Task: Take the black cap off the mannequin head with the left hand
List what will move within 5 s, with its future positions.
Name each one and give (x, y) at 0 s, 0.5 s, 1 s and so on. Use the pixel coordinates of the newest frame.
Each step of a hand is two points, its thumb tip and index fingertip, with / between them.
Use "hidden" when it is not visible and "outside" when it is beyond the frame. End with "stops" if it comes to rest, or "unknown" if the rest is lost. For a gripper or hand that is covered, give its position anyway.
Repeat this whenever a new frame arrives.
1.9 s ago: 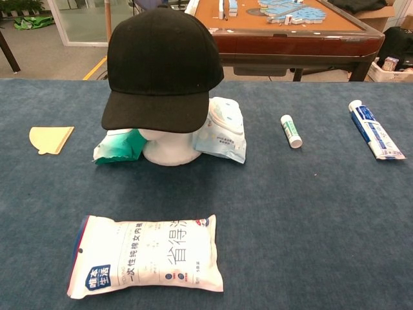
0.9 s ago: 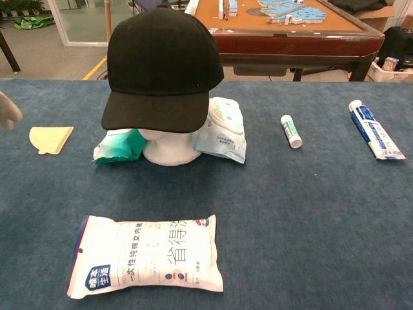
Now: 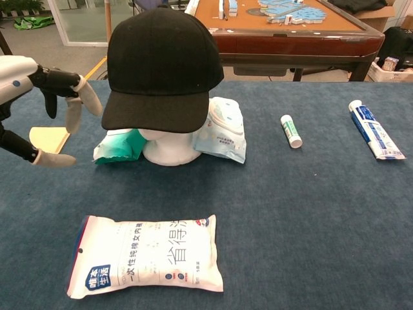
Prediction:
black baseball cap: (162, 70) (162, 70) (162, 70) (162, 70) (162, 70) (162, 70) (162, 68) (163, 67) (163, 66) (164, 61) (165, 56)
left robot hand: (75, 161)/(101, 115) (95, 153)/(110, 114) (115, 150)/(126, 113) (129, 146)/(139, 111) (138, 142)/(145, 110) (144, 135)/(146, 104) (148, 130)/(146, 99) (150, 129)/(148, 98) (152, 127)/(148, 99) (152, 113)/(148, 96) (151, 106)/(148, 96)

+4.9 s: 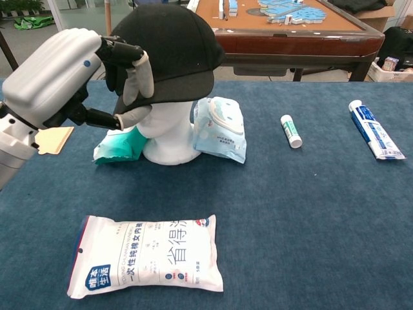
black baseball cap: (165, 56) (165, 54) (165, 48) (164, 44) (162, 41) (161, 39) (162, 36) (164, 30) (160, 23) (161, 17) (114, 32)
left robot hand: (152, 107)/(149, 98) (149, 101)/(146, 92) (147, 88)/(145, 79) (147, 67)/(144, 58) (151, 44)/(148, 34) (153, 28)/(149, 17) (157, 11)/(153, 2) (170, 0)/(163, 0) (168, 0)/(161, 0) outside outside

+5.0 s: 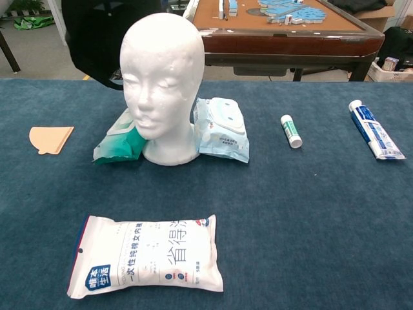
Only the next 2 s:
black baseball cap: (114, 32) (59, 55) (40, 84) (26, 113) (30, 143)
left robot hand: outside (46, 21)/(41, 10) (19, 87)/(17, 79) (0, 132)/(19, 95) outside

